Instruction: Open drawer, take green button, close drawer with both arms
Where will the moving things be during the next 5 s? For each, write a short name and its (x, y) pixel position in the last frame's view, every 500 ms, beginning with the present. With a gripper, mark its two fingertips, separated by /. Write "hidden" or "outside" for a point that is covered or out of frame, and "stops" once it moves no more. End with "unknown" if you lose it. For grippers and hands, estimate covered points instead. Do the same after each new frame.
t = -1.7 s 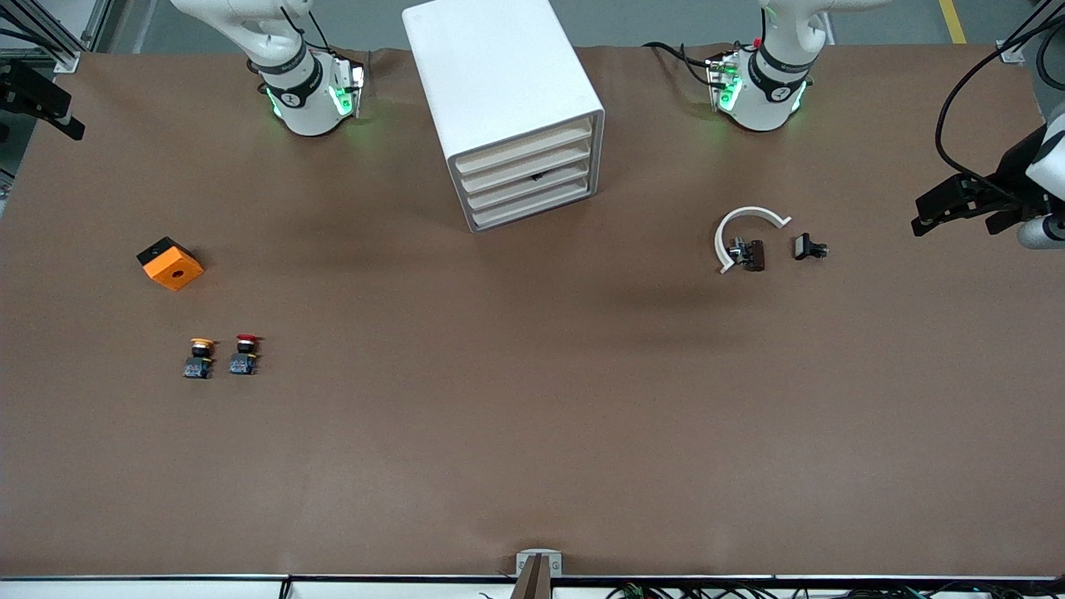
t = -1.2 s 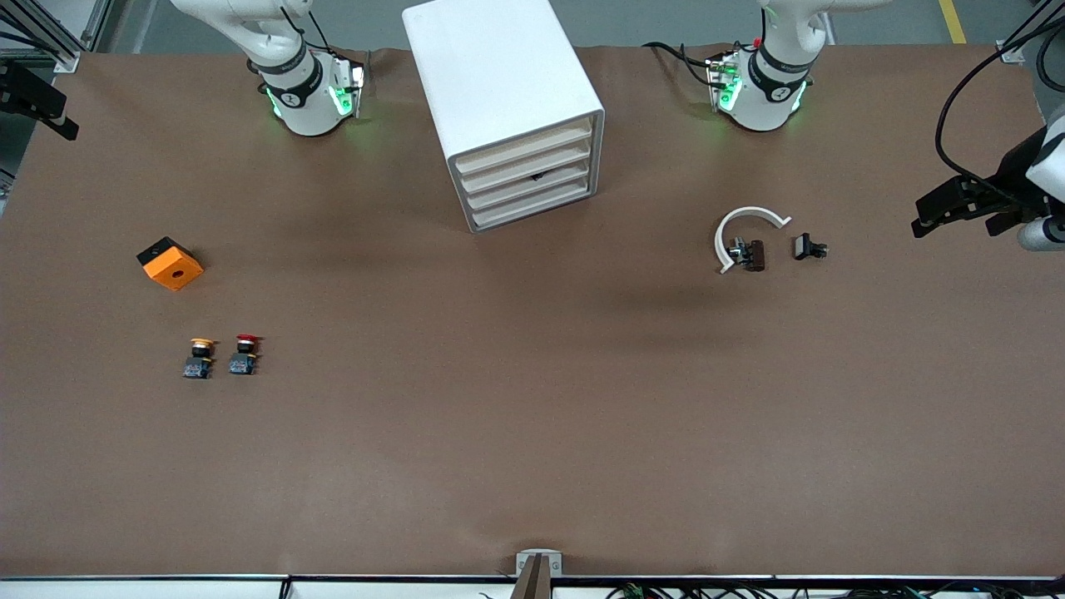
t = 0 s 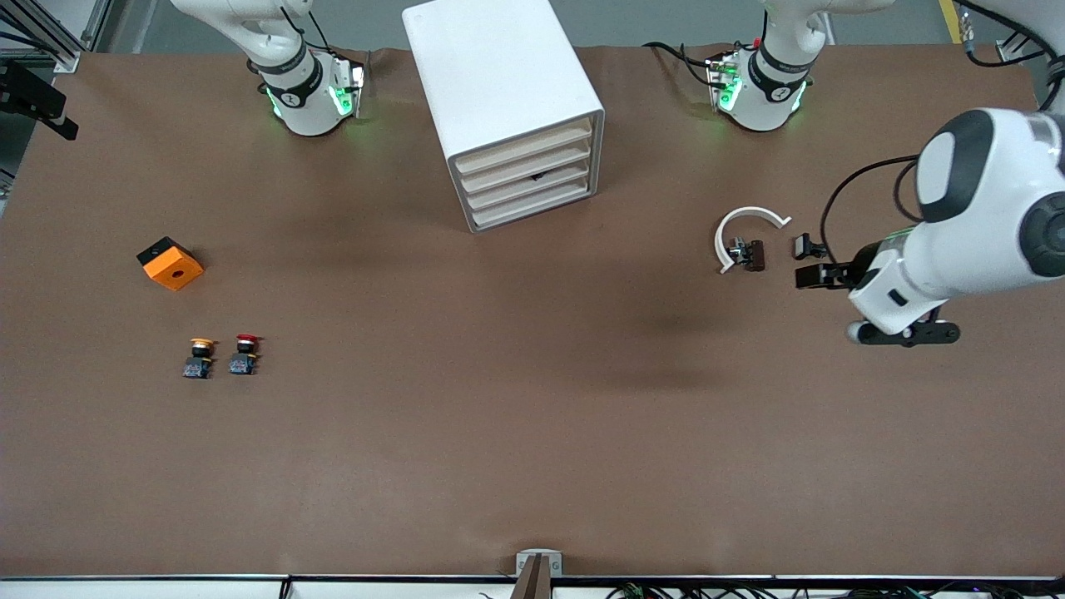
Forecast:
robot's left gripper: (800, 283)/(856, 282) (740, 302)/(793, 291) (699, 311)/(745, 290) (652, 306)/(691, 277) (607, 300)/(631, 258) (602, 273)/(616, 231) (602, 243)/(612, 206) (592, 220)/(599, 189) (587, 206)/(589, 193) (583, 192)/(586, 179) (585, 190)/(587, 178)
robot's right gripper: outside/(73, 134) outside/(73, 134) outside/(73, 134) outside/(73, 134) outside/(72, 134) outside/(72, 134) outside/(72, 134) outside/(73, 133) outside/(68, 132) (0, 125)/(72, 126) (23, 157)/(91, 157)

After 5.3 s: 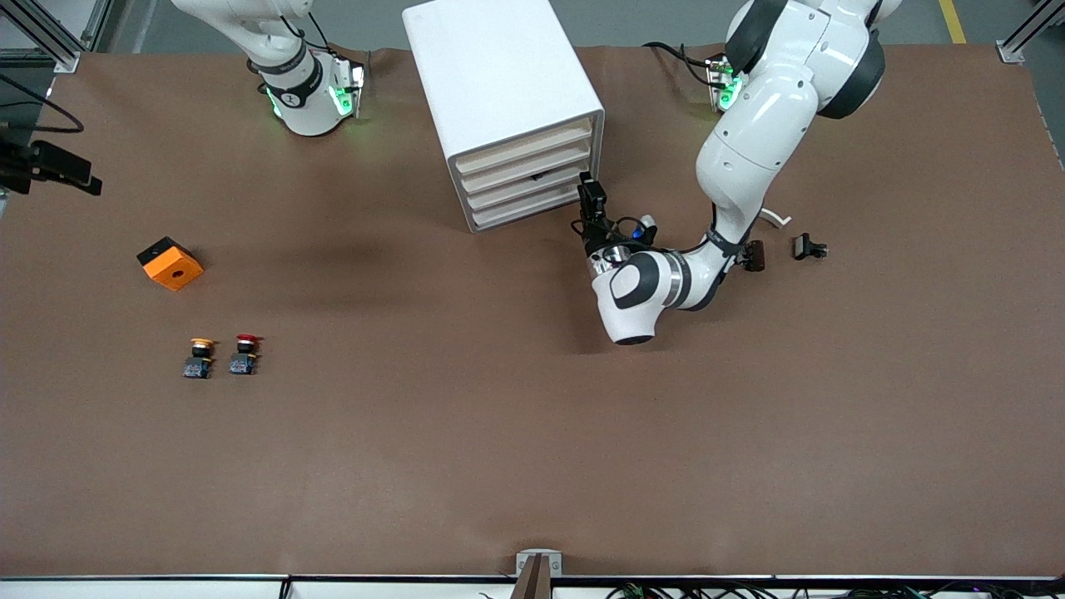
white drawer: (514, 161) (514, 161) (514, 161) (514, 161) (515, 163) (520, 178) (525, 192) (530, 205) (534, 218) stops
green button: hidden hidden hidden hidden hidden (556, 201) (559, 210) (563, 225) (571, 238) stops
robot's left gripper: (581, 184)/(583, 172) (578, 174)/(580, 163) (571, 165)/(573, 154) (571, 162)/(571, 158) (571, 165)/(572, 162) (583, 193)/(583, 191) (587, 211)/(587, 209) (590, 225)/(591, 222) (597, 240)/(597, 236) (596, 249)/(599, 233) (605, 270)/(610, 241)
robot's right gripper: (30, 186)/(97, 187) (30, 216)/(94, 219) (35, 221)/(99, 224) (63, 219)/(120, 232) (108, 231)/(159, 252) (226, 243)/(271, 276) (327, 266)/(364, 302) (434, 250)/(464, 289) (502, 231)/(530, 266) (533, 229)/(561, 261) (542, 233)/(570, 264)

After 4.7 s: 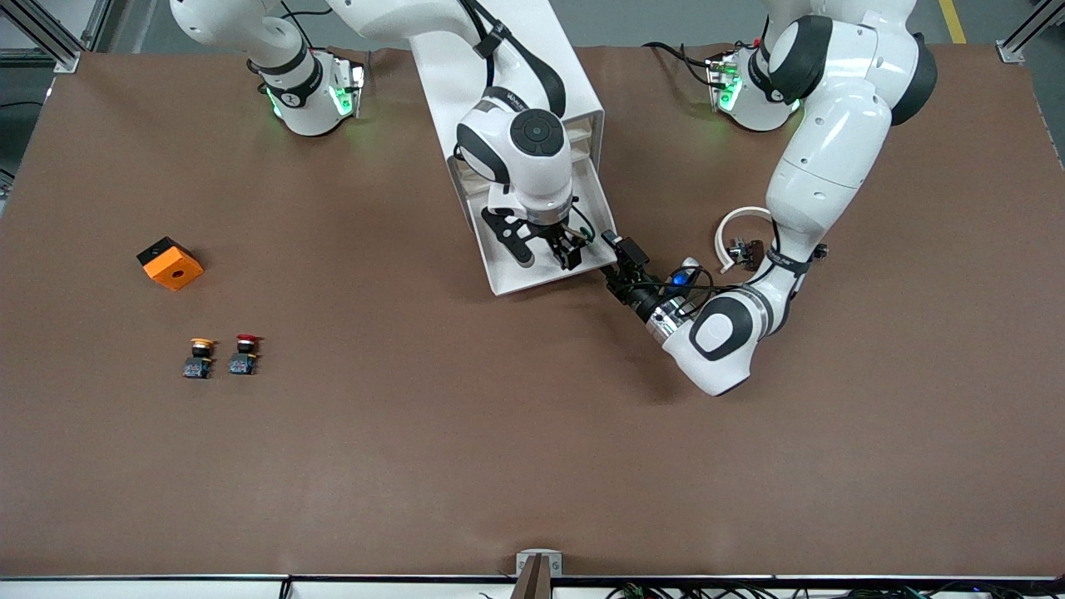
white drawer: (538, 225) (538, 225) (538, 225) (538, 225) (538, 225) (538, 225) (538, 225) (538, 225) (538, 225) (535, 218) (527, 199)
green button: (572, 245) (573, 245) (574, 246) (574, 246) (576, 246) (579, 245) (501, 280) (421, 317) (341, 353) (315, 352) (293, 349)
robot's left gripper: (598, 258)/(603, 233) (606, 278)/(615, 243) (617, 287)/(640, 248) (625, 339)/(652, 302) (623, 366)/(654, 334) (617, 383)/(648, 352) (605, 371)/(641, 347) (576, 344)/(615, 325) (557, 307)/(598, 292) (544, 279)/(586, 266) (539, 259)/(580, 248)
robot's right gripper: (538, 232)/(566, 263) (546, 235)/(574, 266) (547, 239)/(575, 269) (553, 244)/(577, 270) (562, 250)/(575, 264) (564, 249)/(577, 263) (521, 275)/(537, 291) (422, 337)/(441, 349) (333, 371)/(352, 376) (303, 368)/(321, 372) (281, 366)/(299, 370)

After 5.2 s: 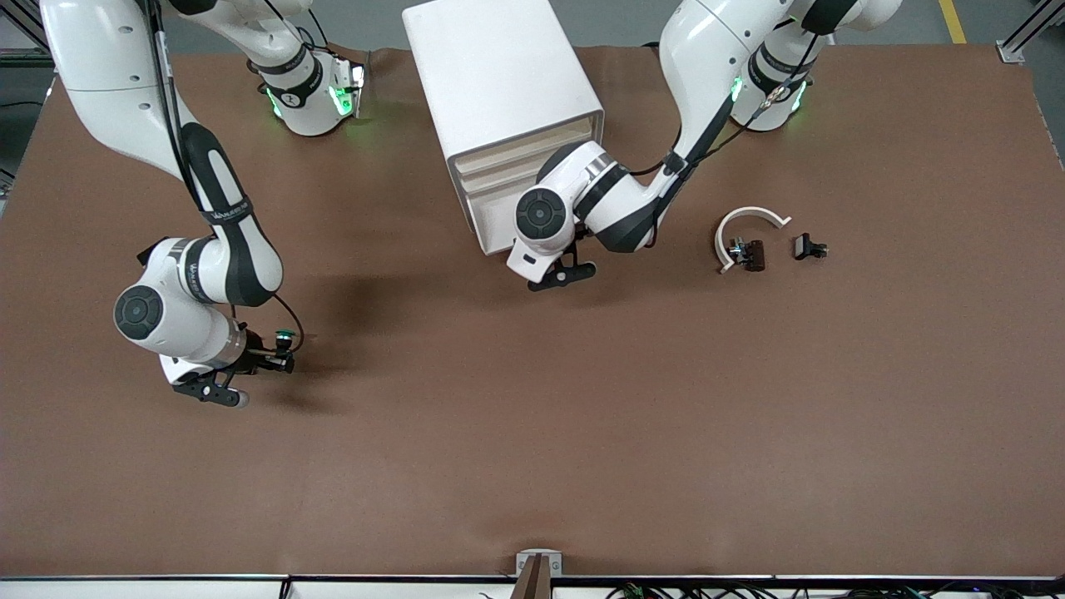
white drawer: (522, 186) (517, 169) stops
robot's left gripper: (533, 247)/(574, 235) (518, 230)/(558, 217) (509, 215)/(548, 200) (507, 203)/(545, 187) (508, 214)/(547, 197) (562, 287)/(604, 265) (655, 311)/(701, 291) (772, 287)/(825, 276) (834, 225)/(892, 220) (874, 205)/(936, 204) (902, 206)/(968, 206)
robot's right gripper: (271, 364)/(288, 368) (273, 361)/(291, 365) (279, 360)/(296, 364) (280, 360)/(297, 364) (280, 361)/(297, 365) (279, 361)/(301, 366) (265, 353)/(305, 362) (214, 329)/(260, 338) (124, 277)/(181, 285) (41, 253)/(103, 262) (11, 211)/(78, 219)

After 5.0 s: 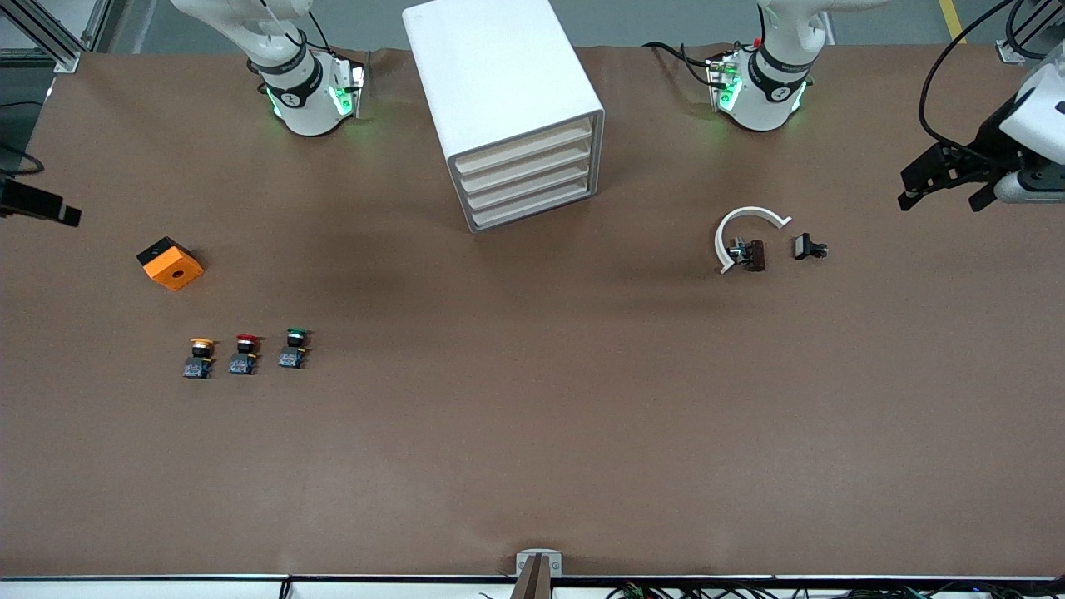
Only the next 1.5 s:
robot's left gripper: (903, 207)/(969, 207) (911, 222)/(979, 223) stops
robot's right gripper: (9, 208)/(76, 216) outside/(50, 162) outside/(62, 166) (8, 146)/(78, 149)

